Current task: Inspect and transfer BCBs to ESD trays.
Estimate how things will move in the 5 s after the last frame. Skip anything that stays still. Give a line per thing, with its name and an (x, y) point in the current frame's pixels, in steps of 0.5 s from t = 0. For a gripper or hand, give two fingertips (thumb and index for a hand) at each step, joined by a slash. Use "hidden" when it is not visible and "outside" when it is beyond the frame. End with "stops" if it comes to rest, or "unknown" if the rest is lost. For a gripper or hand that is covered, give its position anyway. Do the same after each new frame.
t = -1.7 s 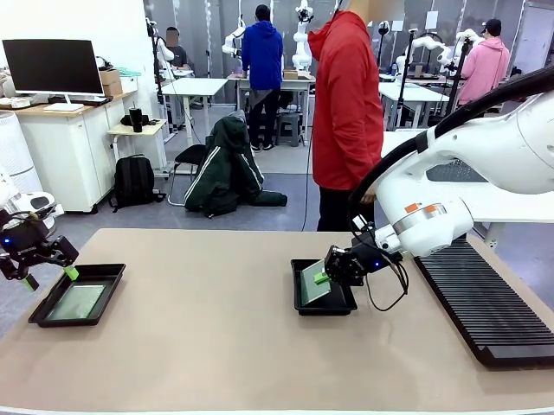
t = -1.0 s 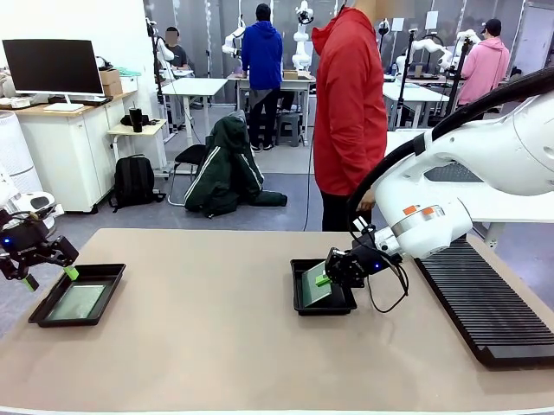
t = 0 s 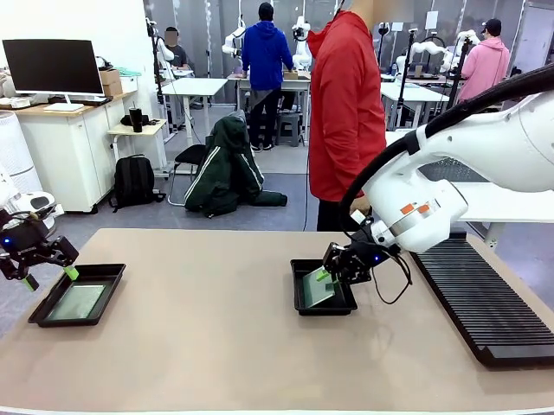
robot's left gripper: (72, 280)/(36, 289) (72, 280)/(36, 289) (72, 280)/(36, 289) (72, 280)/(36, 289) (72, 280)/(36, 289) (72, 280)/(36, 289) (79, 267)/(42, 276) (161, 238)/(122, 245) (251, 249)/(212, 249) (293, 262)/(256, 262) (314, 274)/(278, 273)
robot's right gripper: (328, 284)/(316, 275) (348, 274)/(320, 262) (378, 260)/(342, 251) (382, 256)/(345, 248) (382, 256)/(345, 248) (382, 256)/(345, 248) (390, 251)/(354, 241) (441, 254)/(407, 238) stops

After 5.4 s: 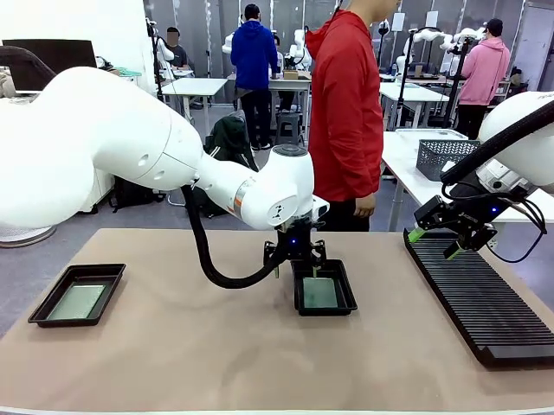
robot's left gripper: (316, 276)/(282, 276) (316, 278)/(281, 277) (316, 278)/(281, 277) (310, 282)/(280, 281) (308, 282)/(284, 281) (303, 284)/(288, 283) (299, 284)/(292, 284) stops

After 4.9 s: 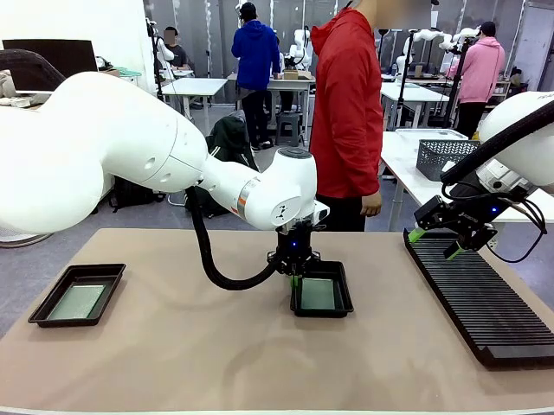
green circuit board: (318, 294) (313, 291) (296, 287) (269, 283) (229, 282) (181, 287) (163, 291) (161, 294) (159, 300) stops
black plastic tray: (320, 289) (315, 286) (296, 282) (266, 277) (226, 276) (180, 280) (161, 284) (158, 287) (157, 293) stops
human hand: (377, 214)/(370, 215) (374, 204)/(366, 206) (372, 199)/(364, 201) (372, 196)/(364, 199) (371, 196)/(363, 198) (369, 197)/(361, 200) (370, 197)/(363, 199) (373, 196)/(365, 198) (371, 197)/(363, 200) (369, 199)/(361, 202) (371, 203)/(363, 206)
robot's left gripper: (297, 284)/(296, 284) (295, 279)/(294, 279) (283, 279)/(282, 279) (257, 275)/(255, 275) (201, 272)/(200, 272) (155, 276)/(153, 277) (139, 279)/(138, 280) (138, 282)/(137, 283) (137, 290)/(136, 290) stops

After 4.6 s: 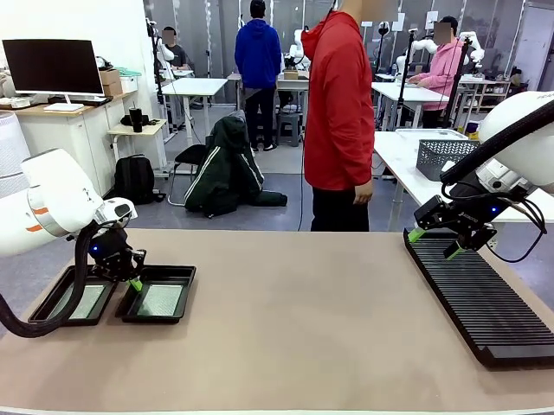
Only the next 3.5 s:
human hand: (369, 200)/(361, 202) (372, 204)/(364, 207) (375, 208)/(367, 211) (377, 211)/(369, 214) stops
robot's left gripper: (138, 290)/(137, 290) (140, 290)/(135, 291) (145, 287)/(126, 292) (146, 274)/(116, 280) (142, 256)/(104, 259) (135, 241)/(95, 240) (135, 232)/(94, 231) (135, 233)/(94, 232)

